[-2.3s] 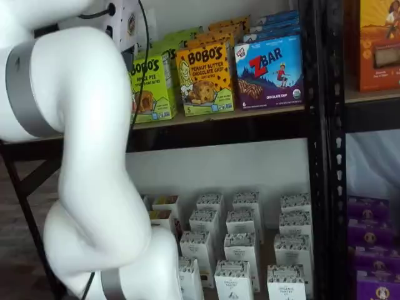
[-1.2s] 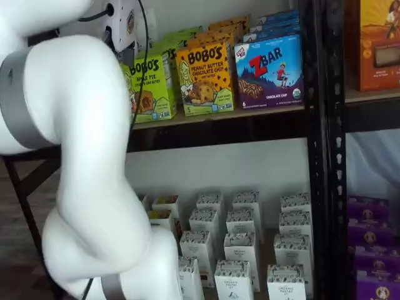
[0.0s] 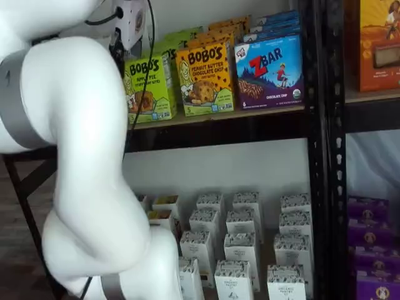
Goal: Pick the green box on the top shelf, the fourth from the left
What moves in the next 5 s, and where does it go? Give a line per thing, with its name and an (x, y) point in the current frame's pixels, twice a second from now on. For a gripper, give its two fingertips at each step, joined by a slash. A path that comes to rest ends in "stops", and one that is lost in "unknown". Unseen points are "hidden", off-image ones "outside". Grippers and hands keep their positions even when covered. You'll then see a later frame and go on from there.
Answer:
white gripper with black fingers: (121, 76)/(138, 66) (126, 69)/(142, 62) (132, 65)/(146, 58) (136, 64)/(149, 57) (140, 63)/(152, 57) (143, 65)/(155, 59) (145, 68)/(157, 62) (147, 72)/(158, 67) (149, 76)/(159, 71) (150, 79)/(160, 74) (151, 79)/(159, 75)

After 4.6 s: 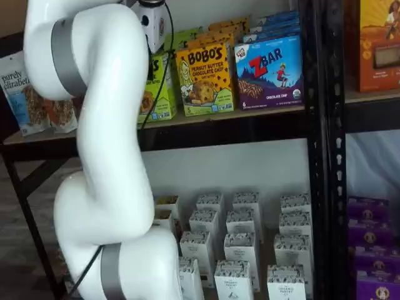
white gripper with black fingers: (151, 80)/(160, 74) (151, 79)/(159, 75) (152, 78)/(157, 75) (152, 77)/(156, 75) (152, 76)/(156, 74) (152, 74)/(156, 72) (152, 73)/(156, 71) (151, 71)/(155, 68) (148, 72)/(152, 69) (147, 75)/(152, 72) (149, 78)/(154, 75)

